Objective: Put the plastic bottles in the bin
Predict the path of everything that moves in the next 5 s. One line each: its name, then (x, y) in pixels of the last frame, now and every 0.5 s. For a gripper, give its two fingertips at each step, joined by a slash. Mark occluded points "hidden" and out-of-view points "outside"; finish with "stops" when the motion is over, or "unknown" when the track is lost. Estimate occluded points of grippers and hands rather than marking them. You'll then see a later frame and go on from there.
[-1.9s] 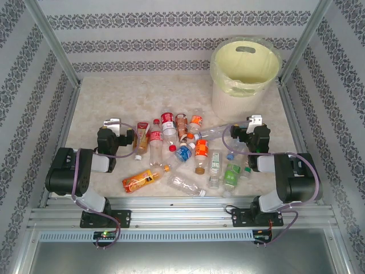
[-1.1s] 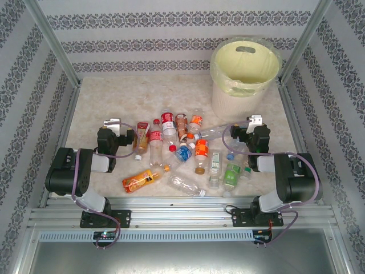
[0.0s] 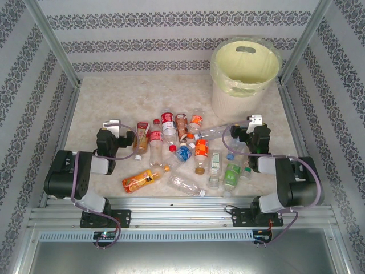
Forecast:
clear bottle with green neck band: (248, 162) (248, 162) (248, 162) (248, 162) (248, 162) hidden hidden hidden (253, 155) (233, 148) (202, 138)
robot's left gripper: (110, 128)/(129, 129) (105, 119)/(126, 119) (147, 100)/(167, 104) (185, 116)/(200, 127) (183, 128)/(197, 141) (182, 126)/(196, 139) (183, 128)/(197, 141) (185, 130)/(200, 142) (186, 134)/(201, 143) (186, 132)/(201, 139) (185, 134)/(199, 136)
robot's right gripper: (236, 123)/(255, 123) (237, 120)/(258, 121) (243, 132)/(263, 140) (244, 156)/(260, 165) (243, 167)/(256, 175) (239, 170)/(252, 178) (238, 170)/(250, 177) (242, 170)/(249, 175) (246, 164)/(253, 168) (229, 162)/(237, 164) (197, 157)/(205, 155)

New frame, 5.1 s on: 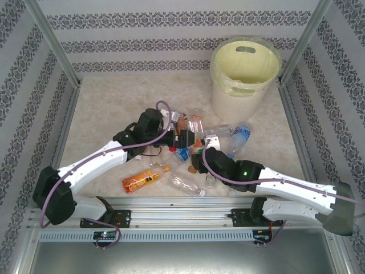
clear bottle with green neck band: (196, 136) (199, 129) (201, 123) (204, 116) (204, 117) (205, 117) (205, 117) (214, 107) (227, 91) (241, 75) (247, 63)
robot's left gripper: (181, 136)/(196, 138) (183, 133)/(194, 134) (185, 131)/(192, 132) (198, 107)/(205, 107) (199, 111)/(207, 109) (200, 115)/(207, 112) (201, 116)/(208, 111) (198, 110)/(208, 100) (189, 98)/(198, 95) (176, 105)/(187, 113) (171, 108)/(183, 117)
robot's right gripper: (194, 155)/(203, 154) (185, 157)/(193, 154) (185, 155)/(197, 151) (209, 147)/(228, 141) (203, 135)/(223, 128) (198, 126)/(215, 121) (197, 124)/(209, 120) (203, 122)/(214, 119) (221, 114)/(233, 113) (235, 81)/(248, 81) (241, 62)/(255, 63)

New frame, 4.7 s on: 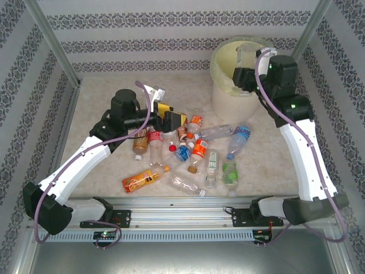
clear bottle with green neck band: (246, 68) (247, 60) (246, 57) (244, 62) (242, 68) hidden hidden hidden hidden hidden hidden
robot's left gripper: (173, 109)/(185, 117) (171, 108)/(183, 117) (171, 107)/(183, 116) (171, 108)/(184, 116) (172, 109)/(185, 117) (173, 109)/(185, 117) (172, 109)/(185, 118) (172, 109)/(185, 118) (180, 116)/(191, 127) (183, 123)/(192, 134) (184, 124)/(194, 136)
robot's right gripper: (238, 71)/(252, 72) (241, 59)/(254, 61) (242, 54)/(254, 57) (238, 64)/(249, 67) (235, 73)/(245, 76) (232, 74)/(246, 78) (233, 69)/(249, 73) (241, 59)/(260, 62) (231, 104)/(251, 105) (229, 150)/(248, 152) (227, 167)/(245, 170)

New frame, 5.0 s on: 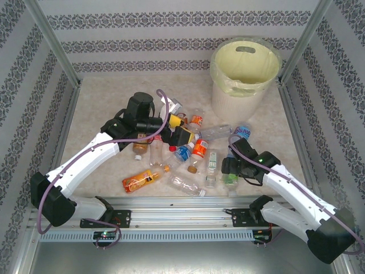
green-label bottle: (230, 176) (230, 176) (230, 176) (230, 176) (230, 176) (231, 175) (232, 163) (235, 137) (244, 104) (252, 76) (253, 59)
robot's right gripper: (227, 167)/(245, 170) (223, 170)/(239, 173) (223, 171)/(238, 174) (222, 173)/(237, 174) (223, 172)/(237, 172) (225, 171)/(237, 172) (226, 159)/(239, 159) (229, 132)/(243, 132) (240, 99)/(255, 100) (249, 72)/(264, 73) (250, 51)/(264, 53)

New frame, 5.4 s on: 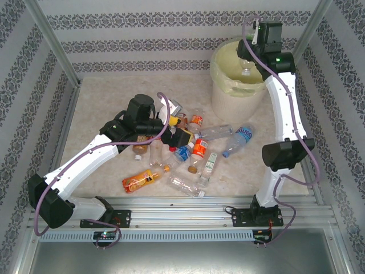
green-label bottle: (248, 54) (245, 62) (244, 67) hidden hidden hidden hidden hidden hidden hidden hidden
robot's right gripper: (245, 46)/(258, 48) (243, 56)/(255, 57) (240, 65)/(251, 67) (237, 72)/(247, 74) (233, 74)/(248, 77) (238, 62)/(254, 65) (242, 66)/(261, 69) (245, 110)/(263, 117) (242, 134)/(258, 144) (239, 134)/(252, 145) (235, 134)/(246, 146)

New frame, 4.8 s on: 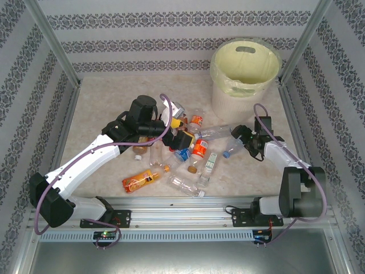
blue-label water bottle with blue cap: (240, 141) (240, 141) (242, 142) (249, 139) (257, 119) (263, 98) (265, 73) (263, 58) (257, 53) (248, 55) (241, 63)
robot's left gripper: (184, 125)/(194, 139) (184, 125)/(194, 139) (185, 126)/(196, 140) (185, 126)/(196, 141) (183, 124)/(194, 139) (180, 121)/(192, 136) stops
robot's right gripper: (235, 134)/(247, 146) (235, 135)/(244, 145) (237, 136)/(247, 145) (244, 134)/(254, 141) (249, 119)/(261, 125) (256, 97)/(269, 102) (258, 71)/(272, 76) (259, 52)/(273, 57) (255, 46)/(268, 50) (242, 53)/(255, 56) (234, 63)/(247, 66)

